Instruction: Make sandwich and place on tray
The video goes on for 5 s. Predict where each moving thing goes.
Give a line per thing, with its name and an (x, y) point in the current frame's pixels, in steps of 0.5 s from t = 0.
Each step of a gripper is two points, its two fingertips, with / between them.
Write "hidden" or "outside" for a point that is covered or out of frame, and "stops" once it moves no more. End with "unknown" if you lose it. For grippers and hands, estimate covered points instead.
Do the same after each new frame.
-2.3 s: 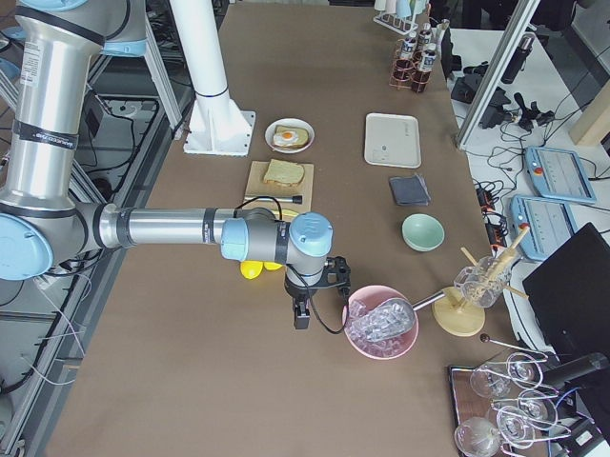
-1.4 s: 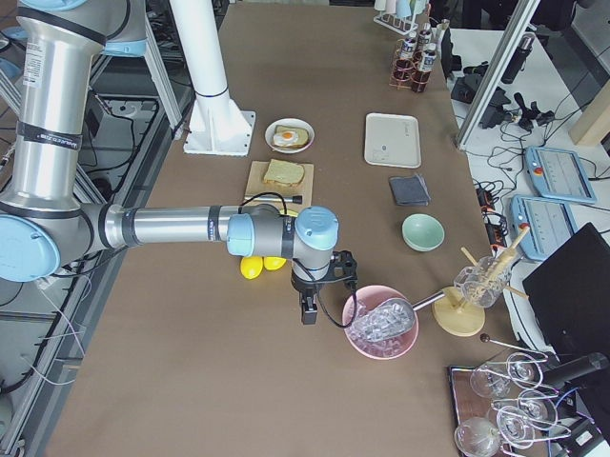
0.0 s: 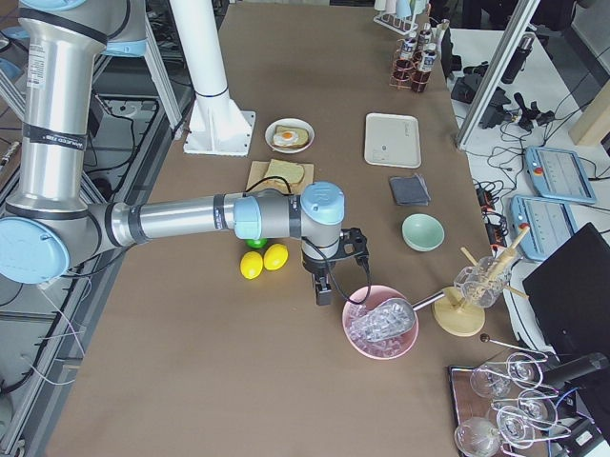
robot's left gripper: outside outside outside/(364, 5) (360, 25)/(357, 31) (350, 49)/(349, 55) (343, 64)/(342, 70) (341, 66)/(340, 72) stops
robot's right gripper: (313, 271)/(321, 301) (328, 251)/(338, 280) (338, 218)/(349, 247) (336, 189)/(339, 216) (323, 174)/(321, 197) (293, 174)/(288, 196) (277, 173)/(272, 191) (274, 170)/(270, 185) (272, 172)/(268, 186) (271, 176)/(269, 183) (271, 175)/(271, 176)

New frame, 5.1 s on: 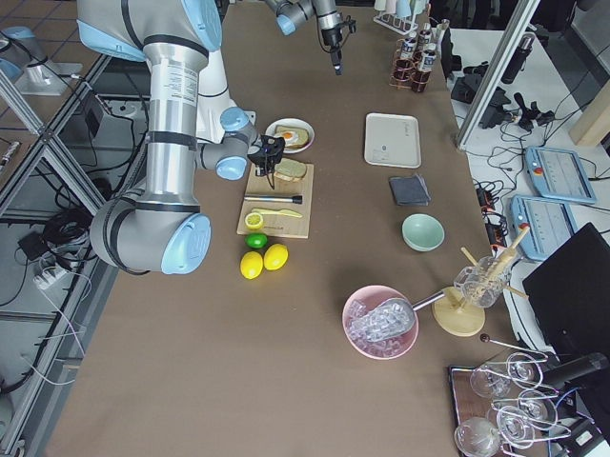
plain bread slice: (287, 169) (288, 153) (289, 137) (291, 129) (292, 128) (292, 128) (292, 131) (292, 131) (292, 131) hidden hidden
robot's left gripper: (341, 68)/(339, 74) (341, 68)/(339, 74) (340, 69)/(339, 74) (341, 69)/(339, 75) (341, 69)/(339, 75) (340, 69)/(339, 75) (340, 71)/(338, 77) (340, 72)/(338, 78) (339, 72)/(337, 78) (333, 76)/(332, 81) (322, 86)/(322, 92)
robot's right gripper: (272, 171)/(272, 172) (276, 149)/(276, 150) (278, 131)/(278, 132) (278, 128)/(278, 128) (280, 124)/(280, 125) (281, 126)/(281, 126) (279, 131)/(279, 131) (278, 133)/(278, 134) (284, 127)/(284, 137) (309, 135)/(307, 154) (337, 152)/(338, 172)

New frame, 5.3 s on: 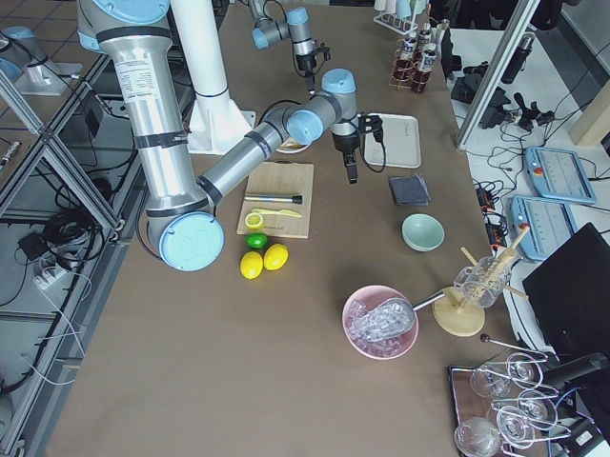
plain bread slice: hidden hidden hidden (293, 131) (296, 130) (300, 130) (313, 126) (339, 123) (365, 123) (378, 127) (391, 132)
white round plate: (290, 135) (290, 135) (290, 135) (291, 135) (294, 135) (297, 134) (311, 131) (337, 128) (363, 127) (375, 132) (387, 136)
bread slice with fried egg: (291, 137) (291, 137) (291, 137) (292, 137) (295, 137) (298, 136) (312, 133) (338, 130) (364, 129) (377, 134) (389, 138)
robot's left gripper: (313, 93)/(313, 99) (296, 105)/(296, 111) (287, 115)/(287, 118) (289, 118)/(288, 121) (291, 120)/(291, 122) (293, 121)/(293, 121) (310, 115)/(310, 115) (332, 112)/(332, 113) (365, 110)/(365, 110) (387, 114)/(387, 115) (390, 117)/(391, 117)
robot's right gripper: (349, 164)/(353, 184) (350, 201)/(358, 224) (339, 222)/(348, 247) (337, 225)/(346, 250) (336, 227)/(345, 252) (331, 237)/(338, 263) (325, 248)/(331, 276) (319, 264)/(323, 293) (313, 279)/(314, 309) stops

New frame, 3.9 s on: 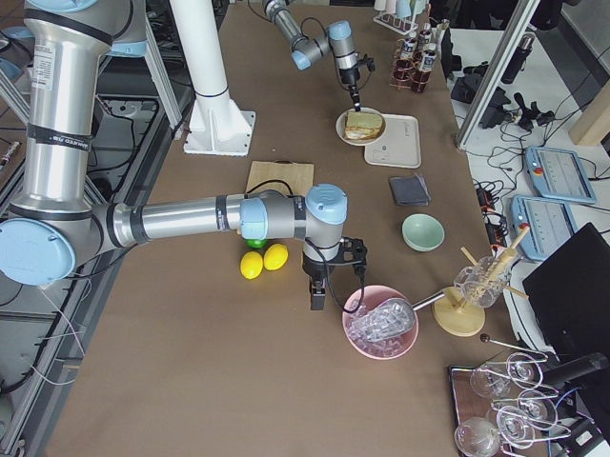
plain bread slice: (363, 122) (376, 126) (389, 131) (397, 134) stops
white round plate: (360, 127) (373, 131) (385, 135) (394, 138) stops
bread slice with fried egg: (362, 129) (375, 133) (387, 137) (396, 140) stops
robot's left gripper: (359, 110)/(359, 110) (384, 114)/(384, 114) (391, 117)/(391, 117) (389, 111)/(391, 118) (380, 94)/(381, 102) (364, 60)/(362, 68) (359, 16)/(355, 25) outside/(347, 2) outside stops
robot's right gripper: (313, 278)/(315, 308) (313, 280)/(314, 310) (313, 282)/(314, 312) (312, 283)/(313, 313) (310, 286)/(310, 317) (304, 289)/(304, 319) (304, 292)/(302, 323) (304, 292)/(303, 323) (305, 292)/(304, 322) (304, 292)/(303, 323) (301, 294)/(299, 325)

